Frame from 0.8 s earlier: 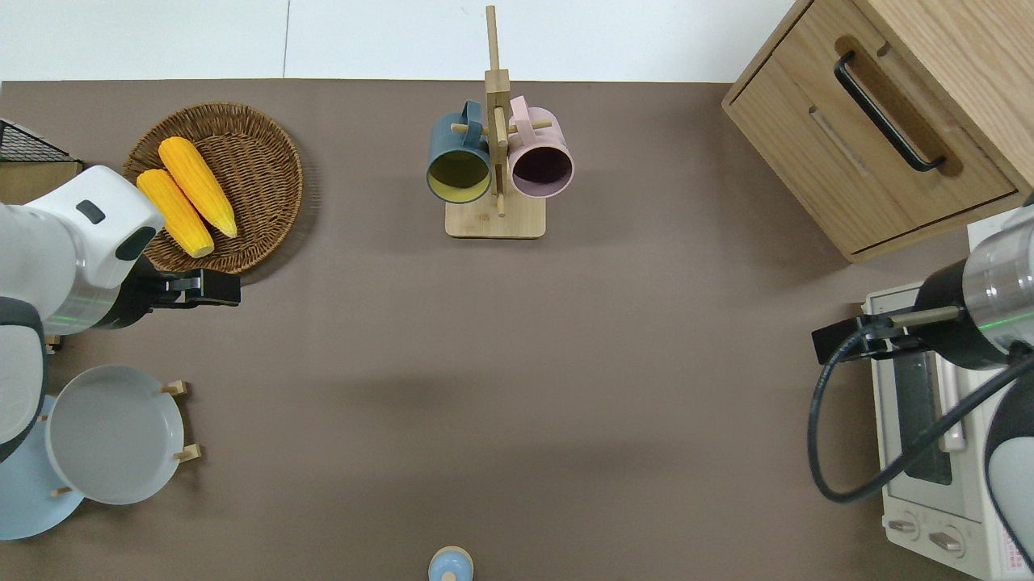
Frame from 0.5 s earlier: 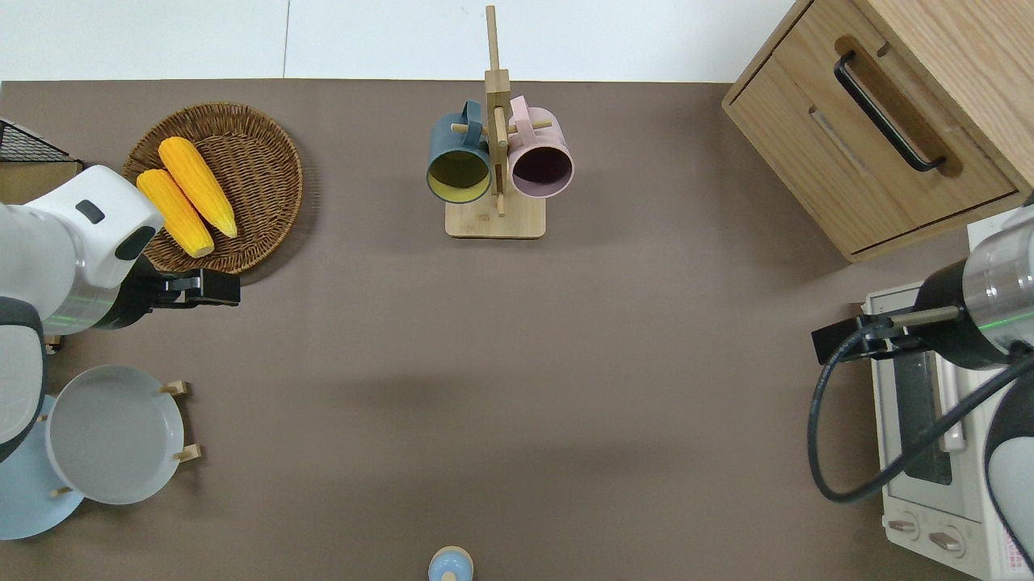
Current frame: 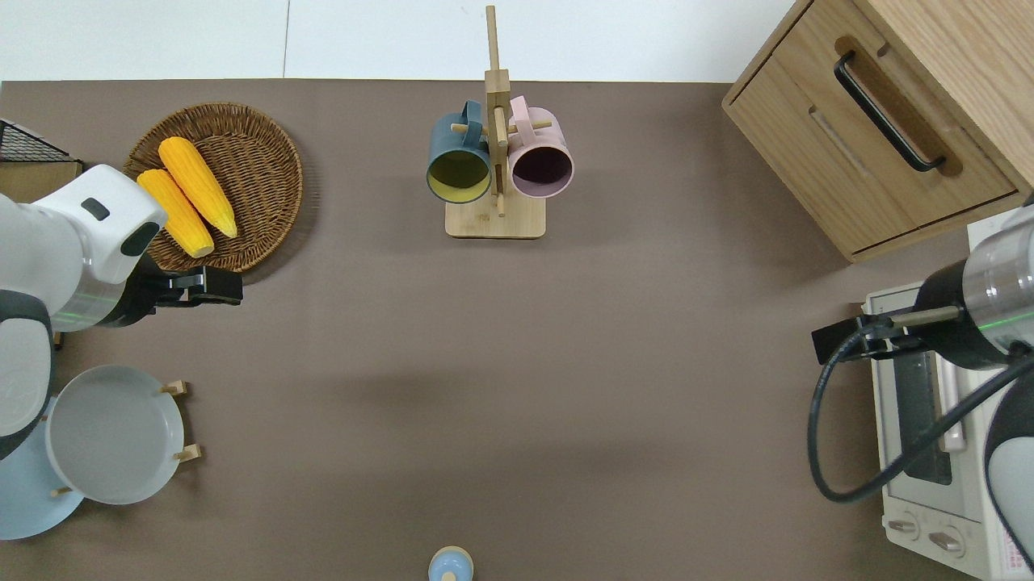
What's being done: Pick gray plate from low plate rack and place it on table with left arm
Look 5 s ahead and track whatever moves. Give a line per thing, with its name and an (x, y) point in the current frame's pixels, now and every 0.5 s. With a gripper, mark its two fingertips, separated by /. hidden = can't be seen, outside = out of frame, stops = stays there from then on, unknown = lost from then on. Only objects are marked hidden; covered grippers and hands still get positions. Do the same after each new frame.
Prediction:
gray plate: (115, 434) (115, 434) (115, 434) (115, 434) (115, 434) (115, 435) (112, 436) (135, 419) (225, 409) (306, 399) (341, 395)
left gripper: (241, 295)/(241, 281) (225, 304)/(225, 289) (210, 313)/(210, 297) (158, 357)/(169, 344) (105, 403)/(125, 389) (77, 423)/(96, 406) (65, 419)/(77, 408) (89, 402)/(100, 392) (176, 395)/(186, 383) (257, 391)/(265, 378) (294, 391)/(300, 378)

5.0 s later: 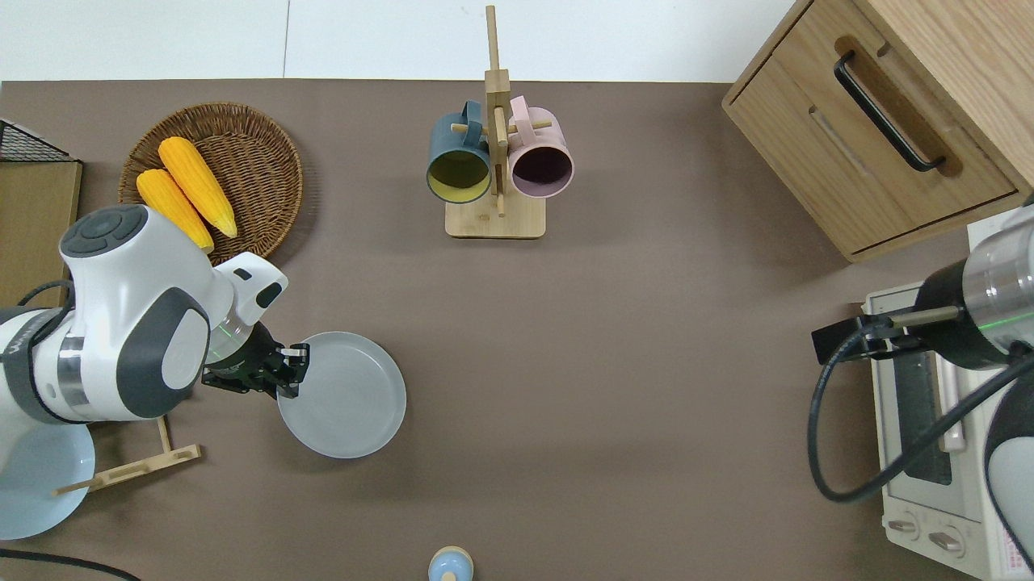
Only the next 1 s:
left gripper: (294, 391)/(300, 378) (297, 388)/(304, 369) (259, 306)/(263, 288)

